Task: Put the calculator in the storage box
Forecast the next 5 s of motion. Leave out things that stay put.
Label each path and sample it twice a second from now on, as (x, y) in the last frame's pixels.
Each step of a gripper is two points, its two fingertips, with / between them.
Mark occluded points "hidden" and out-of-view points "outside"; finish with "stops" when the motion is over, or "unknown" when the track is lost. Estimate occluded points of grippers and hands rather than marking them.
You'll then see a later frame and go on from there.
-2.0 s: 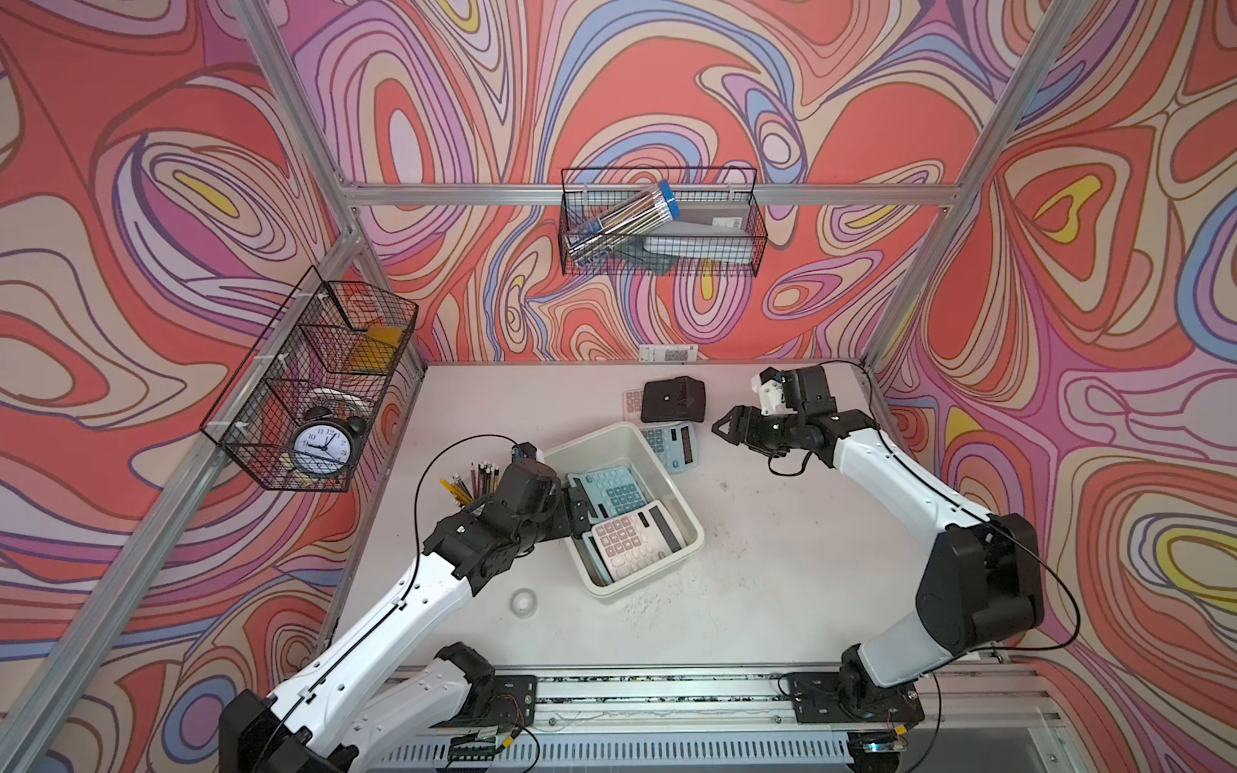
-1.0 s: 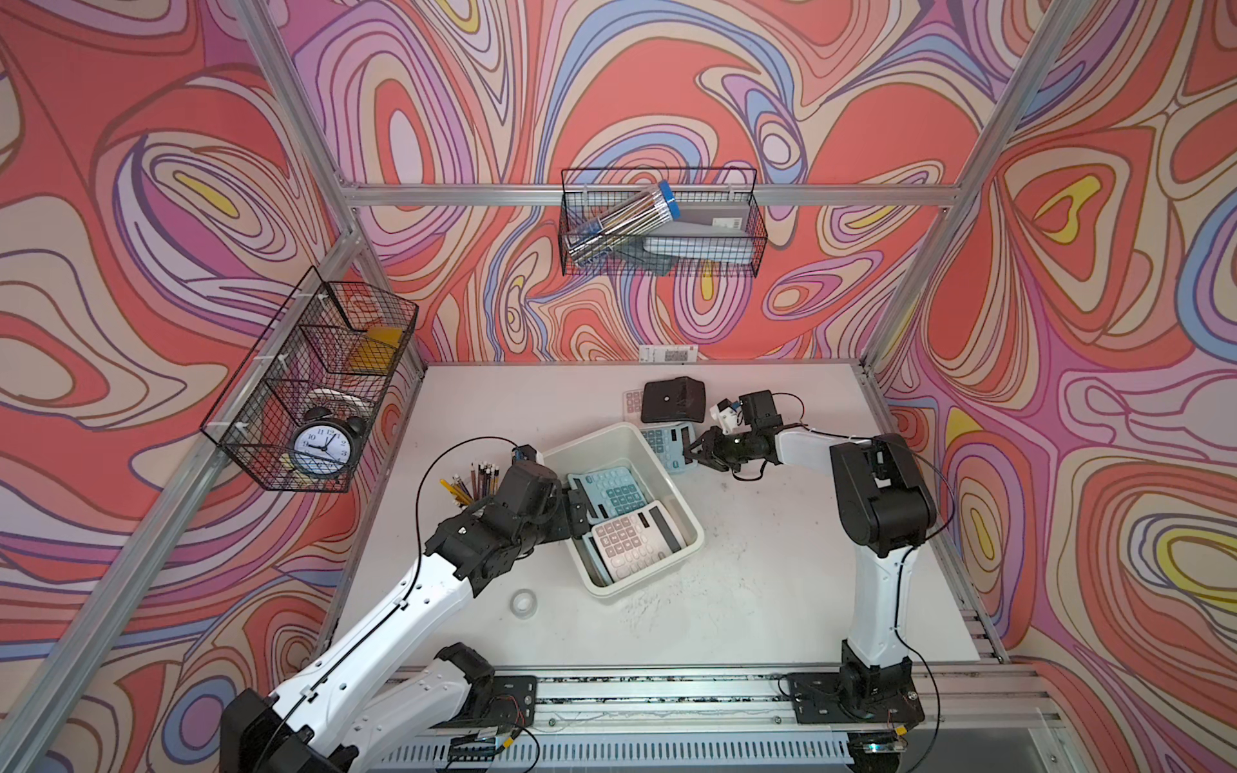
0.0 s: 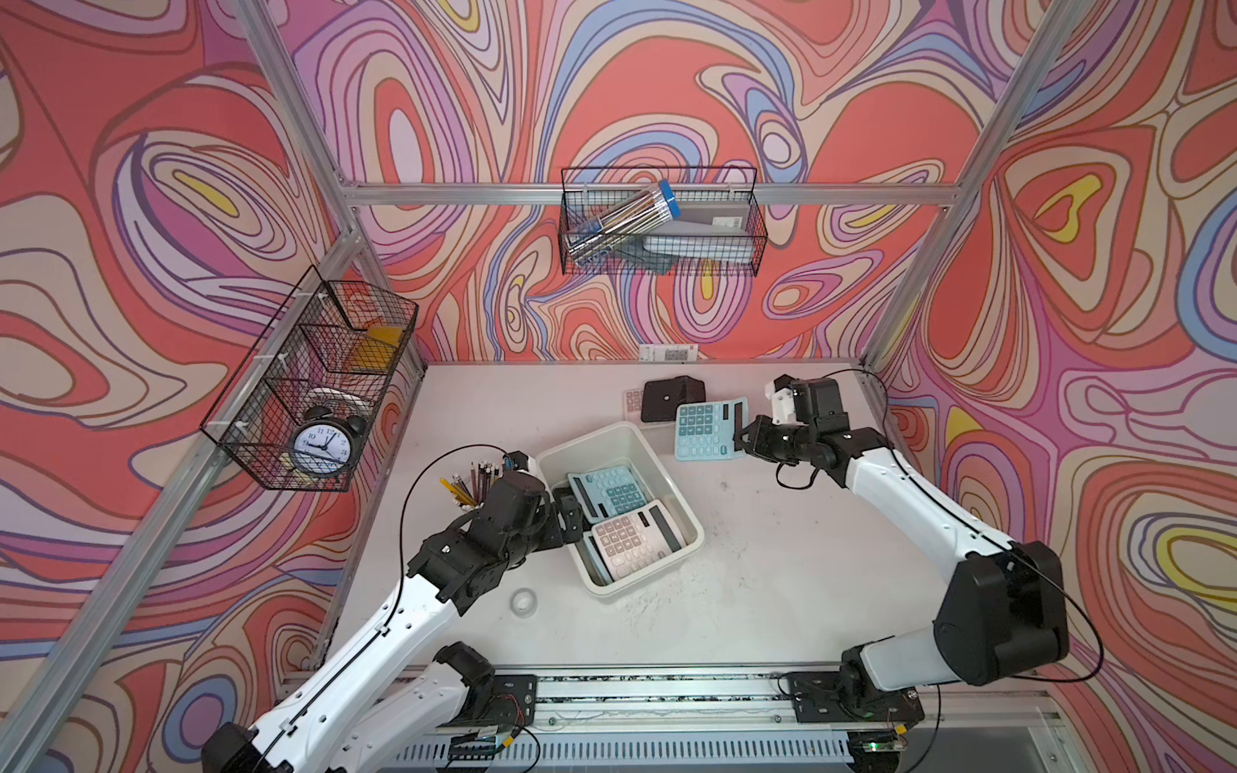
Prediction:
light blue calculator: (711, 429) (702, 421) (650, 437) (608, 453) (605, 465) (605, 478) (608, 487) (605, 489) (605, 489) (607, 489) (619, 491)
robot's left gripper: (531, 520)/(581, 509) (525, 522)/(575, 512) (523, 521)/(573, 511) (523, 523)/(573, 513) (523, 527)/(573, 516) (523, 528)/(573, 518) (524, 528)/(573, 518) (533, 529)/(582, 519) (540, 529)/(588, 519) (546, 523)/(592, 513) (572, 522)/(607, 513)
robot's right gripper: (735, 438)/(739, 440) (731, 430)/(735, 431) (662, 445)/(666, 446) (631, 450)/(635, 450) (621, 457)/(625, 457) (634, 479)/(639, 479) (630, 484)/(634, 484) (625, 476)/(638, 475) (638, 456)/(658, 454) (653, 471)/(672, 470) (672, 494)/(680, 493)

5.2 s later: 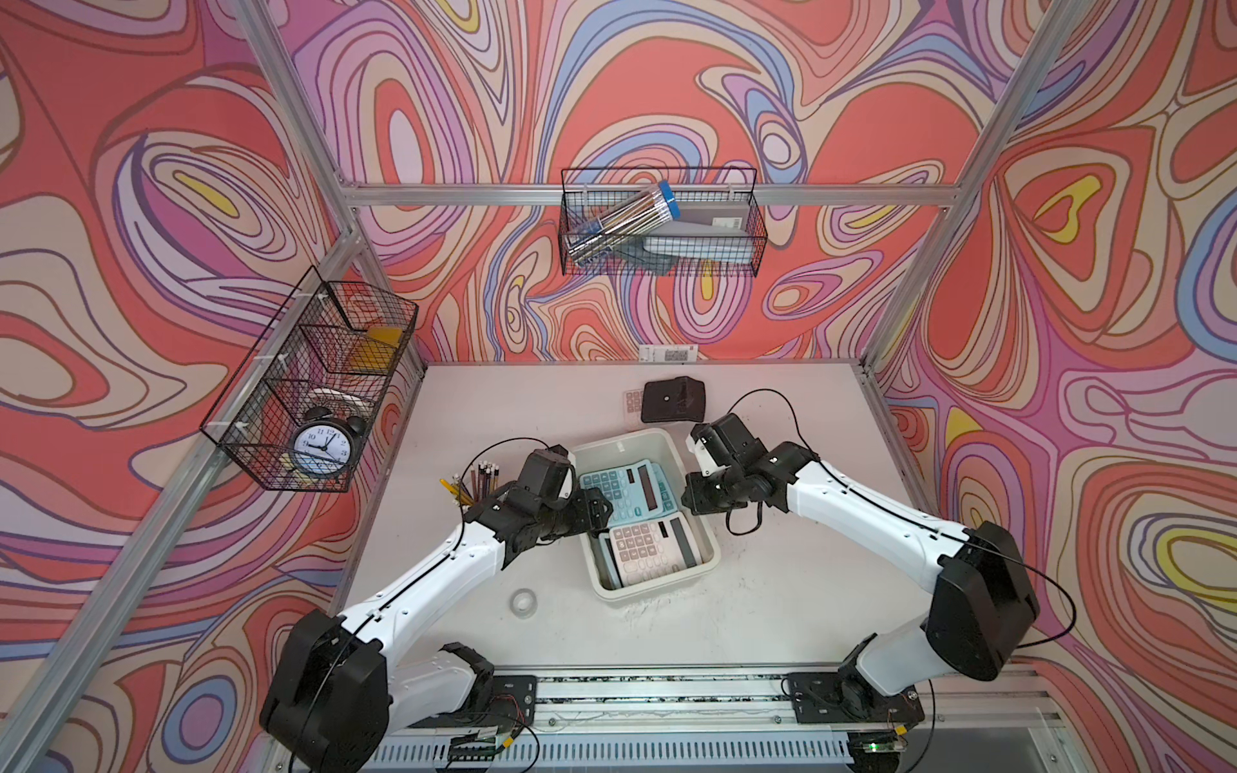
white storage box: (644, 516) (696, 498) (713, 491) (663, 499) (638, 502) stops
light blue calculator: (626, 493) (679, 478) (698, 472) (646, 480) (620, 483) (620, 483) (620, 483) (620, 483) (620, 483) (615, 485) (611, 487)
black calculator: (673, 400) (673, 400) (673, 400) (673, 400) (673, 400) (672, 401) (670, 401) (669, 403) (687, 412) (700, 429) (702, 433)
pink calculator: (655, 406) (655, 406) (655, 406) (655, 406) (655, 406) (655, 406) (655, 406) (655, 406) hidden hidden (678, 419)
pink calculator: (651, 549) (700, 533) (716, 527) (668, 534) (644, 537) stops
light blue calculator: (640, 501) (693, 486) (711, 480) (661, 485) (636, 487) (636, 487) (636, 487) (636, 487) (636, 487) (631, 489) (626, 491)
robot's left gripper: (580, 517)/(612, 509) (574, 487)/(619, 477) (567, 461)/(613, 450) (556, 452)/(600, 439) (580, 394)/(624, 384) (607, 382)/(646, 378) (607, 399)/(643, 392) (627, 408)/(653, 401) (659, 424)/(681, 420) (657, 426)/(684, 426) (651, 400)/(678, 399)
robot's right gripper: (684, 501)/(691, 500) (748, 491)/(755, 491) (763, 491)/(770, 491) (688, 493)/(701, 496) (720, 424)/(746, 438) (714, 399)/(733, 415) (696, 391)/(710, 406) (694, 406)/(701, 417) (702, 432)/(711, 442) (728, 420)/(742, 435) (719, 418)/(734, 436)

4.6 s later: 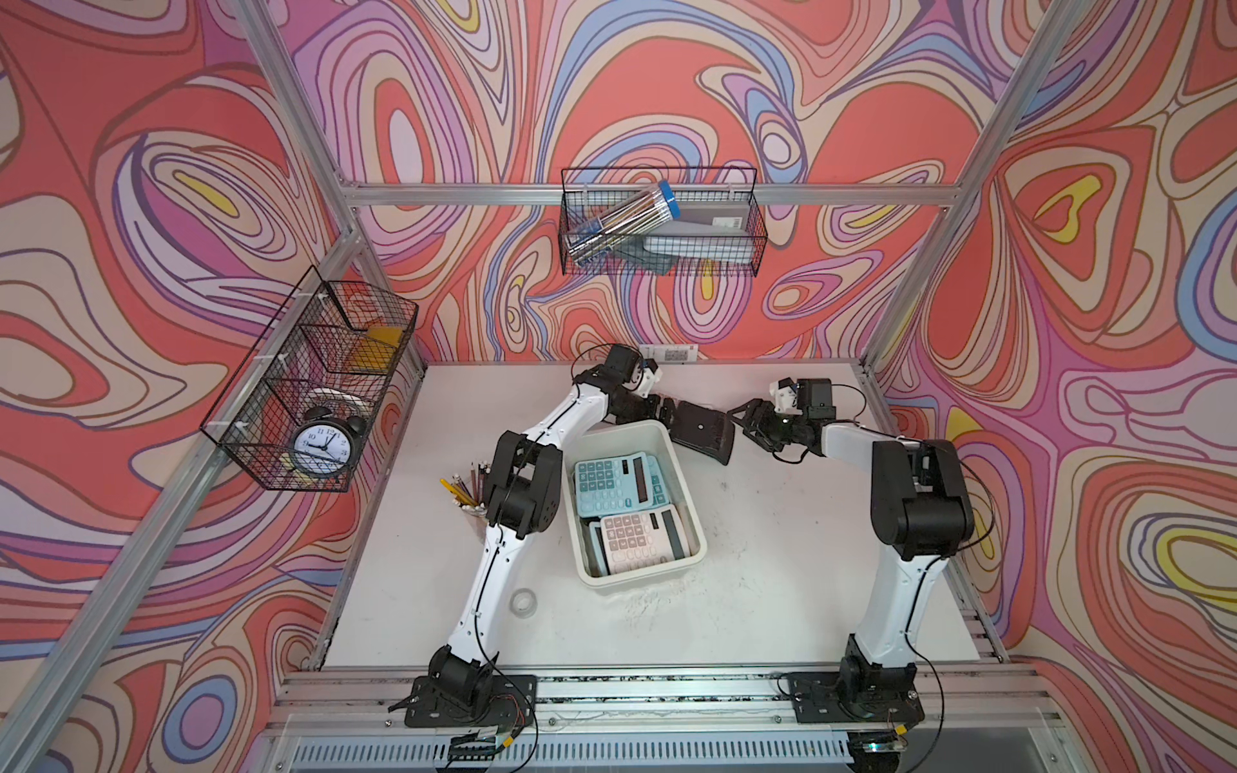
black calculator: (702, 431) (703, 433) (713, 437) (714, 440) (722, 433) (718, 430) (696, 431) (675, 433) (656, 460) (641, 484) (639, 486)
robot's left gripper: (651, 422)/(681, 422) (655, 405)/(680, 404) (674, 424)/(695, 424) (677, 433)/(695, 433) (675, 436)/(694, 436) (673, 382)/(701, 382) (627, 417)/(663, 417) (557, 446)/(603, 445) (529, 470)/(579, 464) (533, 477)/(581, 470) (534, 479)/(582, 472)
robot's right gripper: (727, 416)/(742, 432) (719, 418)/(734, 437) (719, 429)/(730, 447) (725, 430)/(732, 443) (729, 430)/(731, 434) (741, 417)/(743, 420) (720, 409)/(724, 411) (671, 425)/(677, 425) (635, 445)/(642, 444) (627, 460)/(634, 460) (605, 454)/(621, 455)

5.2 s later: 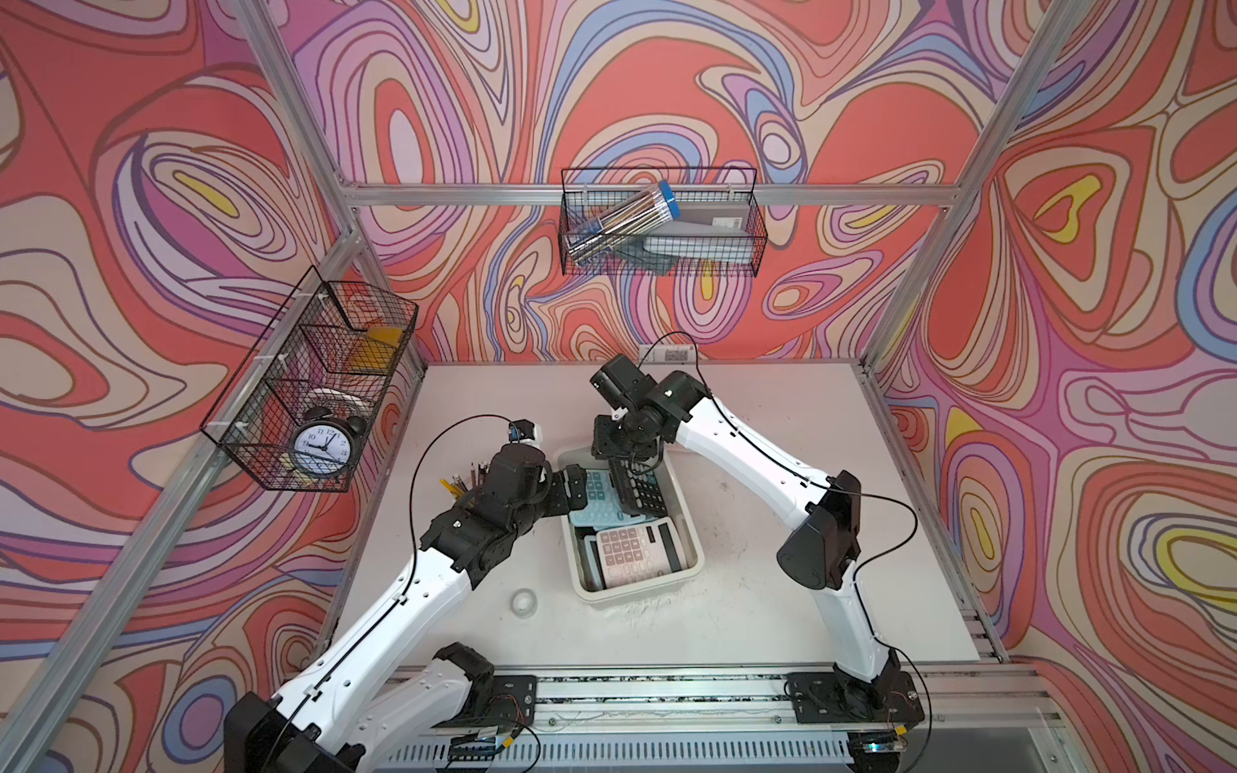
robot's left gripper: (537, 480)/(585, 473) (544, 485)/(591, 479) (552, 494)/(577, 491) (553, 498)/(572, 495) (551, 499)/(572, 495) (557, 500)/(566, 498) (553, 502)/(566, 499) (569, 481)/(592, 478) (599, 492)/(616, 491) (603, 488)/(608, 488) (589, 491)/(594, 491)
robot's right gripper: (595, 451)/(619, 453) (607, 454)/(630, 455) (591, 473)/(607, 473) (573, 485)/(586, 485) (597, 474)/(615, 472) (580, 489)/(592, 489) (574, 488)/(586, 488) (645, 456)/(662, 457) (668, 470)/(684, 472) stops

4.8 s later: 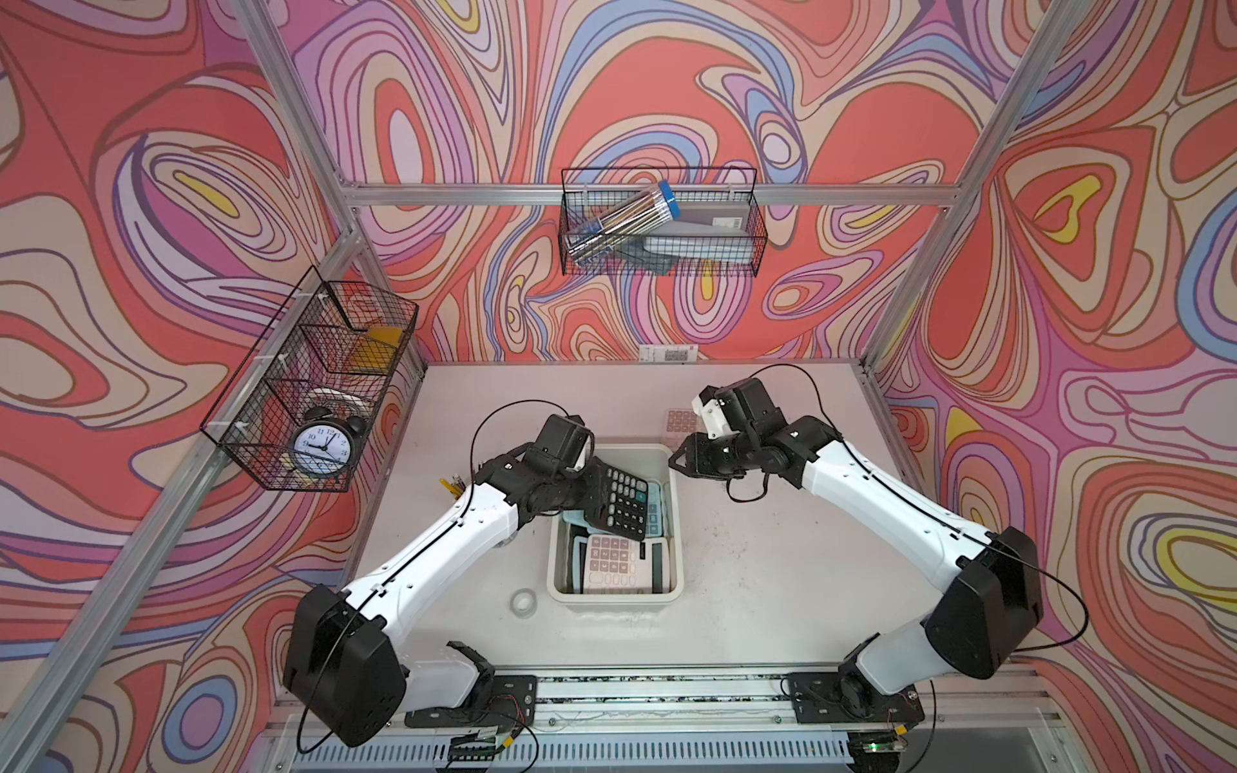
white storage box: (617, 526) (617, 526) (617, 526) (617, 526) (617, 526) (617, 526) (617, 526) (617, 526) (617, 526) (621, 520) (637, 499)
light blue calculator: (607, 502) (607, 502) (607, 502) (607, 502) (607, 502) (607, 502) (607, 502) (607, 502) (607, 502) (610, 497) (624, 475)
black calculator: (617, 499) (625, 508) (628, 512) (628, 512) (628, 512) (628, 512) (628, 512) (628, 512) (628, 512) (631, 507) (645, 487)
pink calculator: (692, 429) (692, 429) (692, 429) (692, 429) (692, 429) (692, 429) (690, 431) (710, 409) (729, 404) (742, 407) (753, 411)
pink calculator: (622, 562) (622, 562) (622, 562) (622, 562) (622, 562) (622, 562) (622, 562) (622, 562) (622, 562) (626, 557) (643, 532)
robot's left gripper: (593, 490)/(598, 490) (570, 489)/(595, 488) (560, 487)/(591, 485) (530, 489)/(582, 485) (527, 504)/(579, 498) (539, 506)/(589, 499) (541, 512)/(590, 504) (540, 513)/(588, 504) (545, 529)/(578, 522) (562, 537)/(571, 535) (583, 515)/(589, 513)
robot's right gripper: (671, 462)/(687, 465) (672, 466)/(687, 468) (677, 457)/(694, 460) (705, 422)/(736, 437) (718, 426)/(743, 441) (715, 437)/(724, 445) (714, 441)/(717, 444) (733, 426)/(736, 428) (755, 422)/(758, 425) (770, 427)/(774, 430) (779, 431)/(782, 435)

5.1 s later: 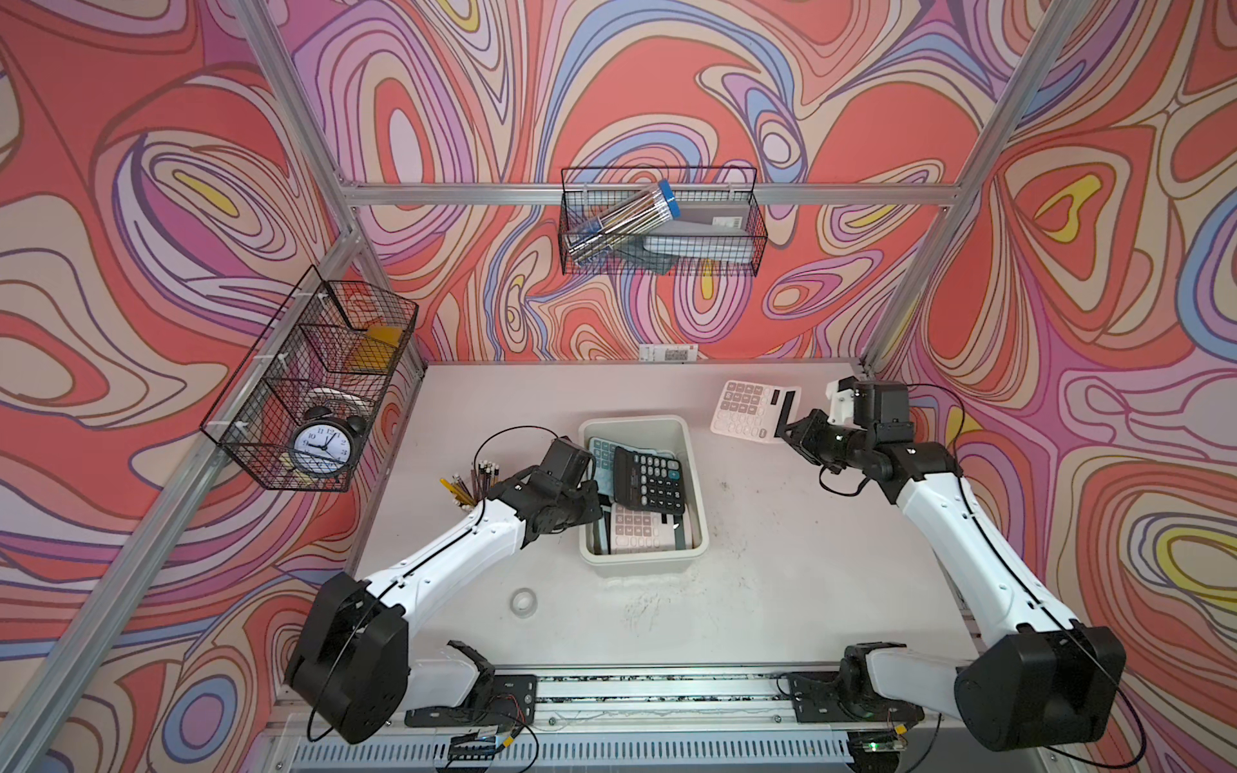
white storage box: (642, 493) (660, 471) stops
light blue calculator: (628, 470) (645, 451) (647, 448) (647, 448) (647, 448) (647, 448) (647, 448) (647, 448) hidden hidden (647, 448)
black calculator: (649, 481) (666, 461) stops
pink calculator: (756, 412) (757, 412) (726, 421) (680, 451) (661, 479) (661, 487) (667, 486) (663, 490) stops
pink calculator: (647, 526) (665, 500) (667, 497) (667, 497) (667, 497) hidden hidden hidden hidden hidden hidden
robot's left gripper: (589, 506)/(596, 505) (609, 480)/(624, 476) (588, 469)/(620, 463) (564, 485)/(611, 477) (563, 494)/(610, 486) (567, 495)/(614, 487) (568, 496)/(615, 488) (576, 498)/(621, 490) (641, 447)/(662, 446) (656, 455)/(664, 456) (646, 436)/(653, 437)
robot's right gripper: (782, 432)/(785, 435) (788, 434)/(792, 436) (765, 439)/(769, 441) (711, 464)/(715, 465) (693, 489)/(698, 491) (693, 504)/(697, 506) (698, 500)/(703, 502) (696, 507)/(700, 508) (693, 509)/(697, 510) (692, 509)/(697, 510) (685, 507)/(710, 511)

